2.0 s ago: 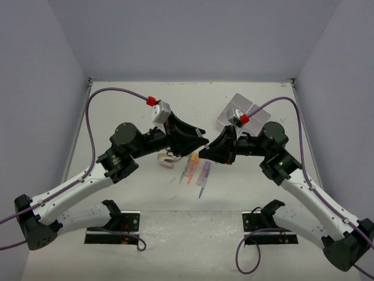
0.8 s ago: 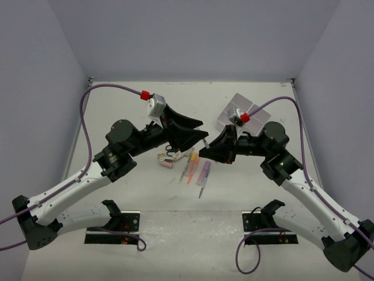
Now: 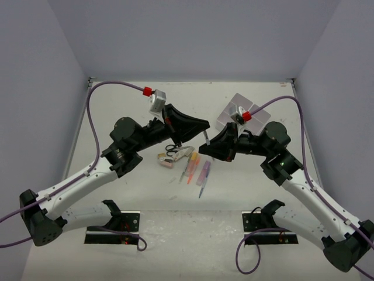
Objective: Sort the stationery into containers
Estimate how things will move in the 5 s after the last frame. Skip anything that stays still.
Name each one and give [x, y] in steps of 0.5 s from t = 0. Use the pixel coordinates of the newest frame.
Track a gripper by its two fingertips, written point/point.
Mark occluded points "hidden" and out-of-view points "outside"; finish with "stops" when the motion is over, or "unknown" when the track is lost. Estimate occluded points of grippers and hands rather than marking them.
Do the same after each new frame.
purple pen: [208, 143] [203, 142] [203, 142] [200, 148] [201, 150] [201, 151] [200, 151] [197, 151] [197, 146] [197, 136] [203, 119]
robot's left gripper: [210, 125]/[210, 126] [206, 126]/[206, 126] [206, 127]/[206, 128] [205, 135]/[205, 135] [206, 136]/[207, 136] [206, 137]/[207, 137] [207, 137]/[207, 137] [208, 137]/[208, 138] [202, 133]/[202, 134] [187, 113]/[203, 129] [130, 125]/[154, 125]
robot's right gripper: [199, 149]/[199, 147] [193, 144]/[193, 143] [192, 140]/[192, 139] [193, 145]/[193, 139] [194, 153]/[194, 141] [198, 158]/[198, 150] [199, 154]/[199, 154] [196, 151]/[196, 150] [194, 149]/[195, 148] [194, 140]/[194, 139] [200, 123]/[201, 122]

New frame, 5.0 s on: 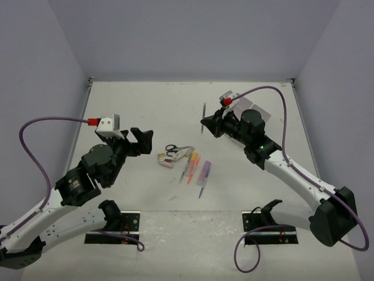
purple pen: [203, 118] hidden hidden hidden hidden [234, 104] stops
blue pen: [205, 183] [205, 183] [205, 183] [205, 183] [205, 183] [205, 183] [205, 183] [205, 183] [205, 183] [206, 183] [214, 186]
robot's left gripper: [129, 130]/[152, 131] [145, 149]/[165, 156] [146, 151]/[166, 159] [149, 151]/[168, 159] [141, 150]/[162, 153] [140, 145]/[163, 148] [122, 145]/[145, 148] [134, 153]/[156, 158] stops
robot's right gripper: [202, 120]/[203, 119] [237, 88]/[238, 88] [243, 89]/[244, 89] [240, 95]/[248, 95] [235, 88]/[256, 90] [214, 125]/[235, 126] [205, 160]/[221, 161] [199, 178]/[210, 179] [201, 181]/[208, 182] [199, 178]/[205, 179] [205, 180]/[212, 181]

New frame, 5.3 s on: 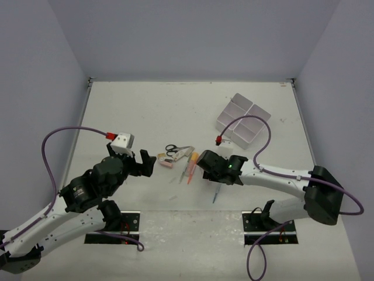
blue pen: [219, 188] [225, 191] [226, 192] [225, 175] [238, 157] [243, 154] [242, 154] [242, 155] [241, 155] [239, 152] [233, 150]
robot's left gripper: [134, 152]/[155, 157] [134, 152]/[156, 158] [134, 152]/[155, 158] [143, 153]/[163, 161] [169, 168]/[183, 183] [172, 193]/[180, 202] [172, 195]/[177, 201] [172, 194]/[176, 199] [176, 199]/[176, 199] [188, 188]/[188, 188] [212, 186]/[212, 186]
robot's right gripper: [207, 173]/[217, 175] [222, 181]/[232, 184] [228, 189]/[229, 189] [223, 172]/[224, 172] [242, 150]/[243, 151] [242, 149]/[243, 150] [243, 150]/[244, 150] [241, 151]/[243, 151] [242, 150]/[243, 150] [238, 148]/[239, 148] [226, 144]/[227, 143]

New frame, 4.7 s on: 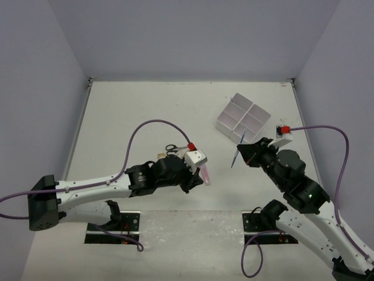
blue pen: [238, 149] [228, 150] [221, 157] [217, 164] [216, 167] [215, 167] [215, 167] [216, 169] stops
robot's left gripper: [202, 181]/[202, 181] [213, 187]/[213, 187] [214, 186]/[214, 186] [215, 187]/[215, 187] [215, 187]/[215, 187] [215, 187]/[215, 187] [215, 187]/[215, 187] [215, 185]/[215, 185] stops
robot's right gripper: [238, 145]/[239, 145] [225, 145]/[225, 145] [221, 155]/[222, 153] [217, 163]/[217, 162] [216, 166]/[216, 164] [215, 166]/[215, 164] [214, 166]/[214, 164] [215, 168]/[215, 166] stops

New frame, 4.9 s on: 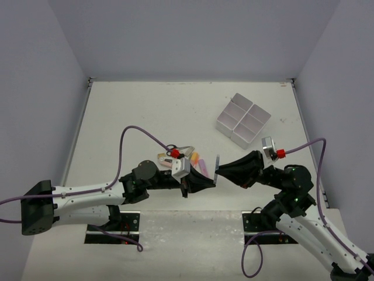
blue pen: [217, 169] [220, 170] [221, 171] [221, 172] [223, 170] [226, 170] [227, 170] [227, 170] [228, 172] [228, 167] [226, 168]
clear pen cap: [215, 183] [215, 182] [217, 182] [217, 182] [218, 179] stops
robot's left gripper: [215, 183]/[215, 183] [215, 183]/[215, 183] [217, 183]/[217, 183] [218, 182]/[218, 183] [219, 177]/[219, 177] [222, 178]/[222, 178] stops
robot's right gripper: [216, 170]/[216, 168] [219, 171]/[219, 170] [219, 171]/[219, 170] [220, 172]/[220, 171] [218, 179]/[218, 172] [218, 182]/[218, 166] [218, 186]/[219, 161] [221, 182]/[224, 156] [222, 174]/[225, 153] [223, 163]/[223, 161] [220, 164]/[220, 162]

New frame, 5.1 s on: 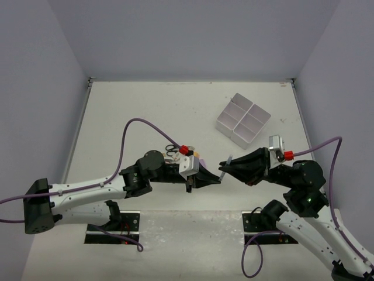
blue pen: [226, 168] [225, 168] [223, 169] [223, 169] [219, 167] [216, 166] [212, 165] [212, 163] [217, 162] [218, 165] [217, 166]
clear pen cap: [220, 179] [220, 179] [220, 178] [218, 178] [215, 177] [212, 177] [209, 176] [209, 175] [213, 175] stops
robot's left gripper: [221, 181]/[221, 181] [221, 180]/[221, 180] [220, 179]/[220, 179] [218, 179]/[218, 179] [215, 177]/[215, 178] [209, 173]/[209, 173] [206, 164]/[206, 164] [194, 137]/[203, 155] [203, 160]/[205, 183] [214, 172]/[211, 192] [216, 177]/[214, 185]
robot's right gripper: [219, 165]/[220, 163] [218, 166]/[218, 165] [217, 167]/[217, 166] [216, 167]/[217, 165] [213, 166]/[213, 165] [207, 162]/[207, 161] [205, 163]/[205, 162] [206, 160]/[207, 159] [215, 154]/[215, 152] [212, 162]/[212, 161] [211, 163]/[211, 161]

